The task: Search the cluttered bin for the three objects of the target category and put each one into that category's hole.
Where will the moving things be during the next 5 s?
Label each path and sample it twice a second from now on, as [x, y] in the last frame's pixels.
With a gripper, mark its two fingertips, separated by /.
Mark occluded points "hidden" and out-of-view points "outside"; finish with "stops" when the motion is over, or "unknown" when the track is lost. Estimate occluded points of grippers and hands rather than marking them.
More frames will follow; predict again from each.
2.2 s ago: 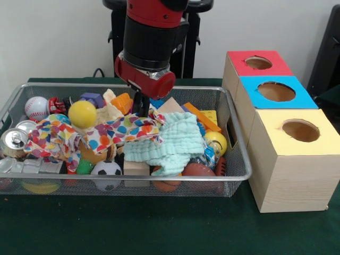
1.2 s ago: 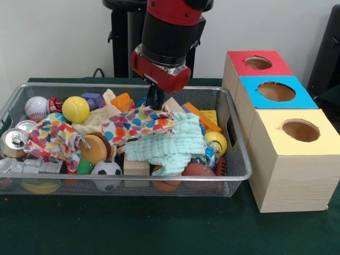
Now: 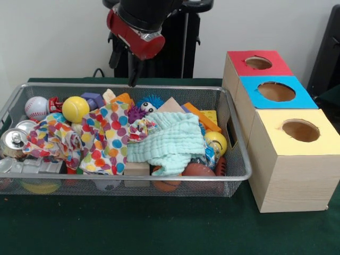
polka dot cloth: [108, 138] [108, 138] [108, 138] [108, 138] [108, 138] [108, 138] [108, 138] [113, 138] [122, 133] [125, 139] [127, 147]
polka dot cloth: [55, 141] [55, 141] [55, 141] [55, 141] [55, 141] [56, 142] [58, 143] [72, 139] [105, 119] [116, 119] [120, 125]
mint green cloth: [170, 142] [170, 142] [170, 142] [170, 142] [170, 142] [170, 142] [170, 142] [172, 142] [174, 142] stops
gripper: [124, 81]/[111, 67] [92, 79]/[78, 64] [29, 90]/[16, 75] [6, 104]/outside [26, 117]/[14, 104] [35, 128]/[24, 115] [32, 141]/[21, 128] [47, 151]/[38, 140] [95, 113]/[86, 102] [123, 108]/[111, 97] [121, 121]/[107, 111]

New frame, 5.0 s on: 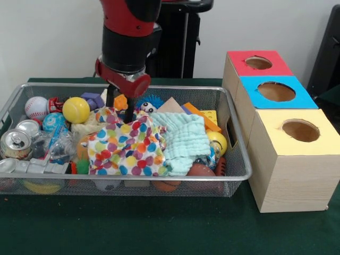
polka dot cloth: [127, 147] [126, 133] [110, 136] [110, 135] [110, 135] [109, 135] [100, 146] [86, 164] stops
polka dot cloth: [120, 125] [126, 102] [110, 115] [109, 115] [109, 115] [109, 116] [109, 123] [108, 133] [108, 133] [112, 133] [120, 128]
crushed clear plastic bottle: [54, 145] [54, 145] [54, 145] [54, 145] [54, 145] [53, 145] [54, 145] [54, 142] [64, 132] [70, 127] [85, 118]
gripper: [121, 121]/[107, 111] [148, 68]/[134, 58] [143, 47]/[129, 35] [119, 60]/[105, 49] [83, 99]/[67, 87] [58, 127]/[43, 115] [44, 140]/[31, 128] [33, 148]/[21, 136] [39, 166]/[29, 155] [54, 156]/[45, 146] [75, 138]/[64, 127]

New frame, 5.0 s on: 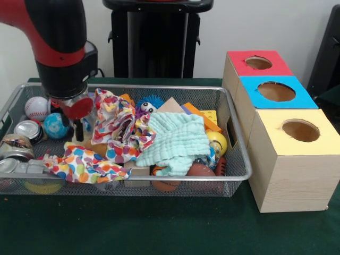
polka dot cloth: [86, 166] [81, 167] [84, 203] [82, 205] stops
crushed clear plastic bottle: [85, 118] [85, 118] hidden hidden [82, 118] [81, 117] [81, 117] [80, 118] [79, 122] [74, 131] [73, 134]
gripper: [75, 138]/[63, 127] [78, 153]/[63, 143] [69, 170]/[51, 160] [64, 162]/[47, 151] [55, 144]/[40, 132] [30, 142]/[18, 130] [36, 146]/[24, 135] [48, 142]/[36, 131] [46, 141]/[34, 130] [45, 144]/[33, 132] [44, 142]/[33, 129]

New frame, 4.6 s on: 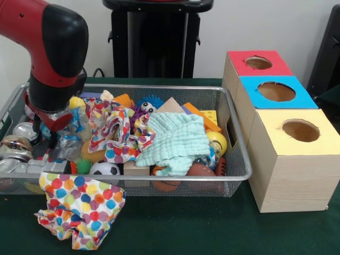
crushed black can: [27, 134] [28, 132] [28, 127] [28, 127] [27, 127] hidden hidden hidden [25, 124] [34, 127] [61, 135]
crushed gold can: [15, 149] [15, 149] [16, 149] [16, 149] [16, 149] [16, 149] [15, 150] [16, 150] [17, 150] [17, 146] [21, 137]
crushed clear plastic bottle: [73, 134] [73, 134] [72, 134] [70, 134] [68, 136] [63, 137] [60, 138] [58, 138] [58, 138] [60, 139] [56, 138]
gripper: [45, 144]/[33, 132] [43, 140]/[32, 127] [35, 129]/[23, 116] [31, 130]/[19, 116] [24, 143]/[14, 129] [20, 139]/[15, 132] [19, 140]/[15, 133] [18, 138]/[13, 132] [19, 132]/[14, 125] [24, 141]/[19, 135] [56, 150]/[51, 145]

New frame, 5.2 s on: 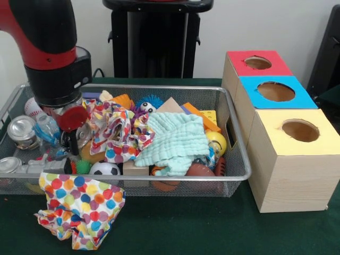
polka dot cloth: [118, 131] [122, 130] [125, 129] [120, 128] stops
crushed black can: [76, 137] [83, 133] [88, 129] [56, 138] [22, 143] [23, 146] [22, 147] [24, 146] [28, 149] stops
crushed gold can: [23, 132] [23, 132] [23, 132] [23, 127] [15, 133] [15, 133] [15, 132] [28, 118] stops
crushed clear plastic bottle: [53, 138] [54, 138] [54, 138] [38, 135] [38, 142] [38, 143] [38, 143] [35, 138] stops
gripper: [70, 151]/[64, 146] [80, 146]/[74, 141] [82, 138]/[75, 133] [48, 148]/[41, 142] [17, 152]/[11, 145] [18, 153]/[9, 144] [17, 154]/[5, 141] [6, 137]/outside outside outside [21, 119]/[10, 109]

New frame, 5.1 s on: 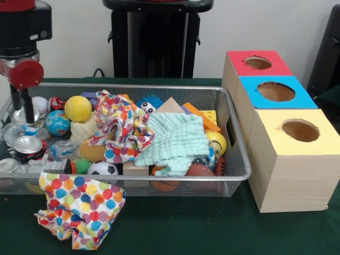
crushed black can: [28, 149] [28, 149] [28, 149] [28, 150] [28, 152] [28, 153] [26, 152] [18, 150] [16, 150] [22, 154] [22, 154]
crushed clear plastic bottle: [35, 138] [35, 138] [35, 138] [35, 138] [35, 138] [35, 138] [36, 139] [39, 140] stops
gray plastic toy: [45, 167] [45, 167] [47, 167] [56, 164] [62, 162] [59, 163] [46, 163] [30, 165] stops
gripper: [27, 121]/[16, 111] [46, 140]/[34, 131] [63, 164]/[50, 155] [74, 175]/[61, 167] [75, 177]/[61, 169] [68, 175]/[52, 166] [50, 172]/[42, 166] [28, 166]/[28, 166] [4, 135]/[4, 135] outside outside

